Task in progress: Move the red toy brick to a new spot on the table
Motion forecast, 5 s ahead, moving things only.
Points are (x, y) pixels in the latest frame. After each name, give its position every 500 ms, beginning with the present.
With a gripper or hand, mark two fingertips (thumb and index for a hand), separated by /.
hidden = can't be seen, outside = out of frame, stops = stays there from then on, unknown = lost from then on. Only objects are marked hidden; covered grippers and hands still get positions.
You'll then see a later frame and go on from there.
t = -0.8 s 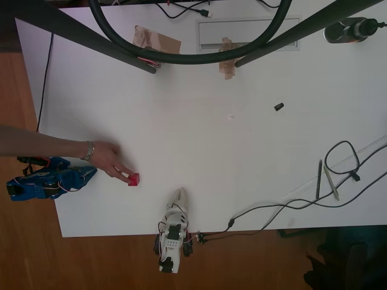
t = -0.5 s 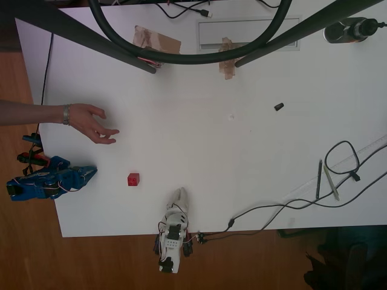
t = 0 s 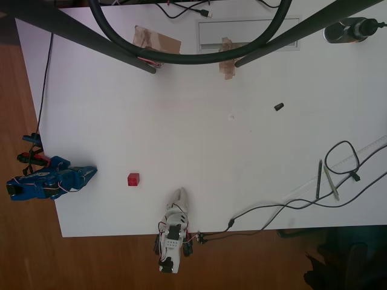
red toy brick: (134, 179) (134, 179) (134, 179) (134, 179) (134, 179) (134, 179) (134, 179) (133, 181) (132, 189) (113, 216) (92, 231)
human hand: outside outside outside outside outside outside outside outside (93, 5)/(94, 14) (64, 27)/(65, 37) (41, 43)/(39, 53)
gripper: (98, 170)/(98, 170) (98, 170)/(98, 170) (98, 170)/(98, 170) (98, 170)/(98, 170) (102, 174)/(102, 174) (128, 185)/(130, 177) (134, 190)/(137, 178) (134, 187)/(136, 175) (133, 188)/(134, 183) (116, 230)/(120, 226) (82, 238)/(88, 236)

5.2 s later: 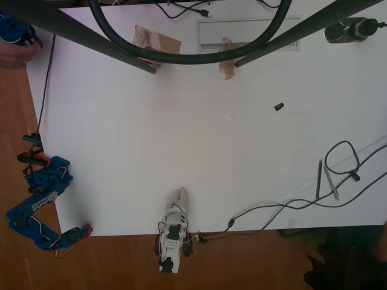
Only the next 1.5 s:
gripper: (80, 236)/(86, 234) (92, 254)/(102, 248) (103, 190)/(103, 190) (97, 173)/(97, 173)

